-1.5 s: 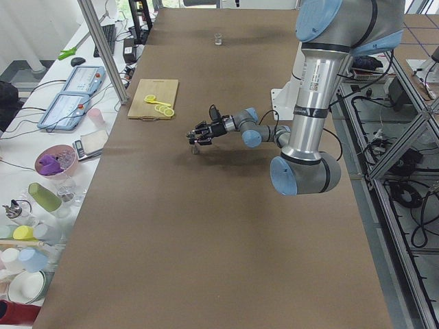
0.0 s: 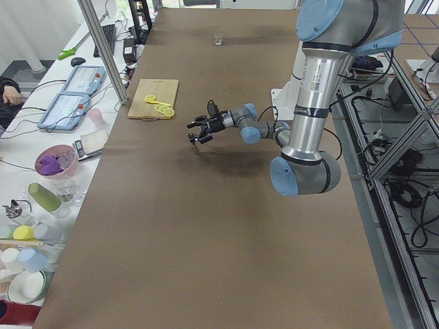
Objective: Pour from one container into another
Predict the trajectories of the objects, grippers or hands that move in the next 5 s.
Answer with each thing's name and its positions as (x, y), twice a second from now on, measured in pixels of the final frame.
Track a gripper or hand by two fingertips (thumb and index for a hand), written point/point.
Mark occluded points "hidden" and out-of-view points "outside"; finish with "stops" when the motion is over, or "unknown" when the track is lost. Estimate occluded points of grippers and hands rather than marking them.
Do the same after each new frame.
person's hand: (5, 102)/(15, 105) outside outside outside outside outside outside outside outside (7, 127)/(3, 132) (8, 125)/(4, 131)
robot's left gripper: (190, 141)/(188, 128) (184, 133)/(182, 121) (177, 118)/(178, 106) (166, 103)/(172, 94) (159, 97)/(169, 90) (137, 102)/(152, 95) (130, 113)/(146, 103) (135, 135)/(150, 122) (155, 169)/(167, 150) (183, 203)/(191, 181) (215, 240)/(221, 214)

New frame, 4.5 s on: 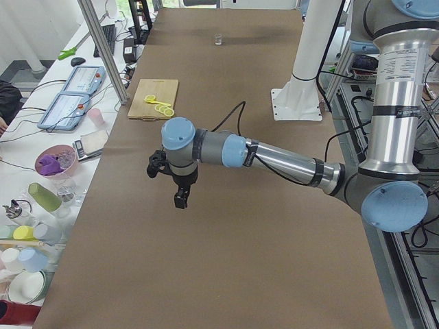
person's hand: (7, 127)/(3, 132) (9, 125)/(4, 131) (8, 124)/(3, 131) (4, 126)/(2, 133) (2, 125)/(1, 132) (1, 120)/(2, 127) stops
robot's left gripper: (185, 205)/(193, 183) (217, 241)/(222, 215) (231, 248)/(235, 222) (223, 245)/(227, 219) (217, 242)/(221, 216) stops

